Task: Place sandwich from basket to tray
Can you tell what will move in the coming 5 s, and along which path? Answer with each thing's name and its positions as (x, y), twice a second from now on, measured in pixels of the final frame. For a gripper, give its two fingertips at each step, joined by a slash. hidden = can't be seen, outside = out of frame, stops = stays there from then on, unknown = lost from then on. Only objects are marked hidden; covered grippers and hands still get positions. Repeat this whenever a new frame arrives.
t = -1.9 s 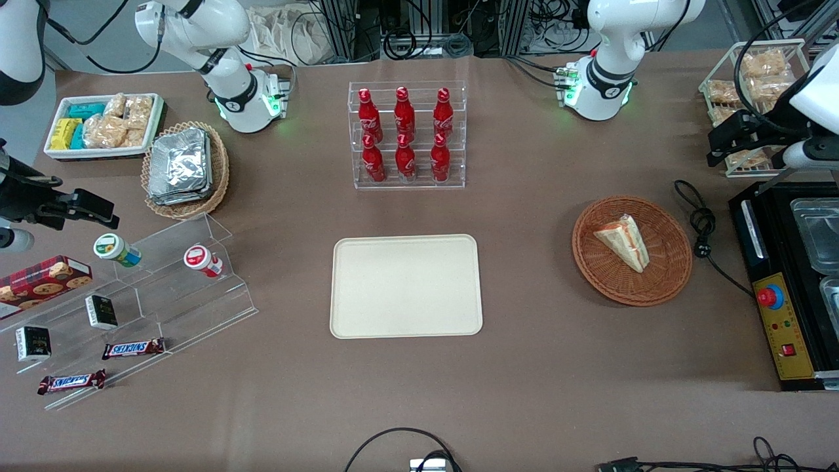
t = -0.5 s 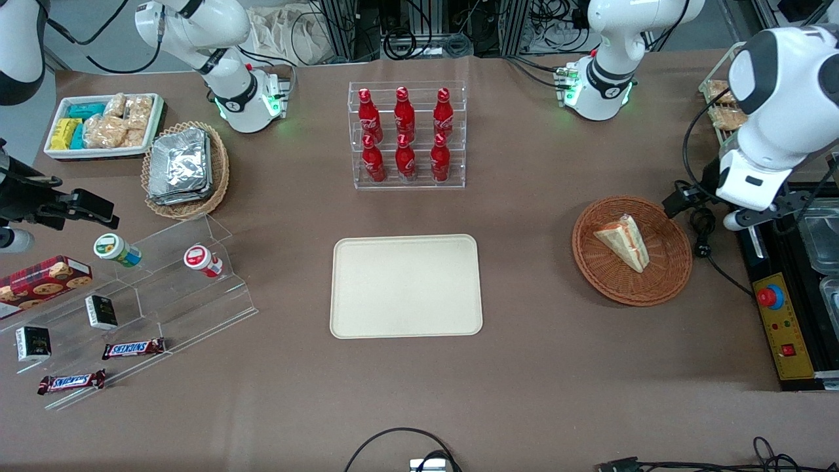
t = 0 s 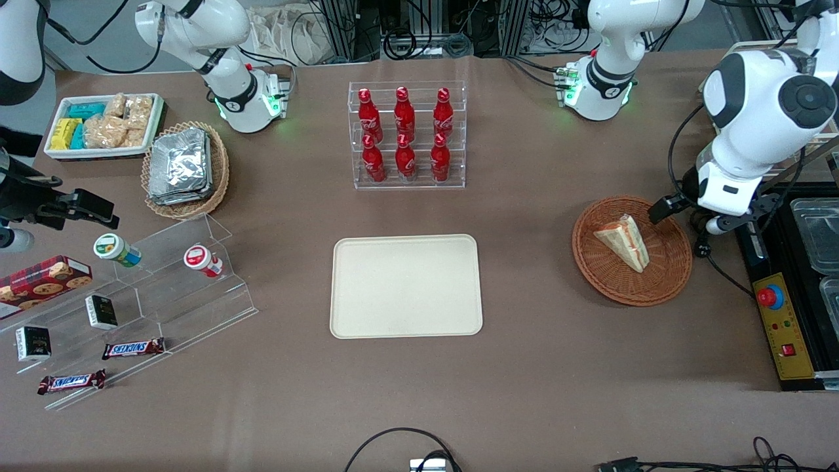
wrapped triangular sandwich: (625, 243) (625, 243) (625, 243) (625, 243) (625, 243) (629, 242) (635, 240) (638, 239) (599, 242) (560, 244) (522, 249)
gripper: (653, 221)/(688, 204) (641, 226)/(672, 210) (632, 234)/(659, 216) (612, 241)/(637, 223) (610, 242)/(631, 227) (614, 238)/(622, 234) (625, 227)/(636, 225) (636, 219)/(649, 221) (618, 211)/(632, 216) (558, 213)/(572, 216) (519, 223)/(532, 225)

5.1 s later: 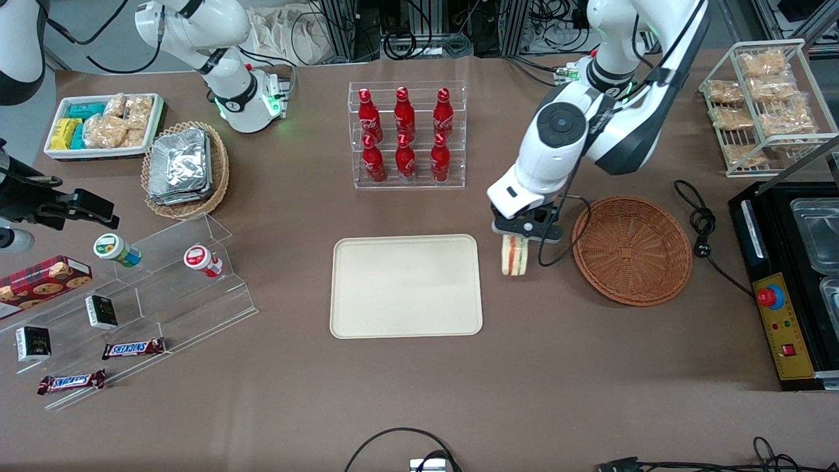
wrapped triangular sandwich: (514, 253) (479, 269) (460, 282) (450, 284) (447, 282) stops
gripper: (509, 227)/(522, 229) (473, 245)/(486, 247) (452, 259)/(464, 261) (443, 264)/(455, 265) (438, 264)/(453, 265) (432, 271)/(467, 272) (446, 290)/(485, 286) (489, 299)/(532, 289) (542, 300)/(588, 285) (602, 285)/(654, 275) (672, 246)/(727, 240)

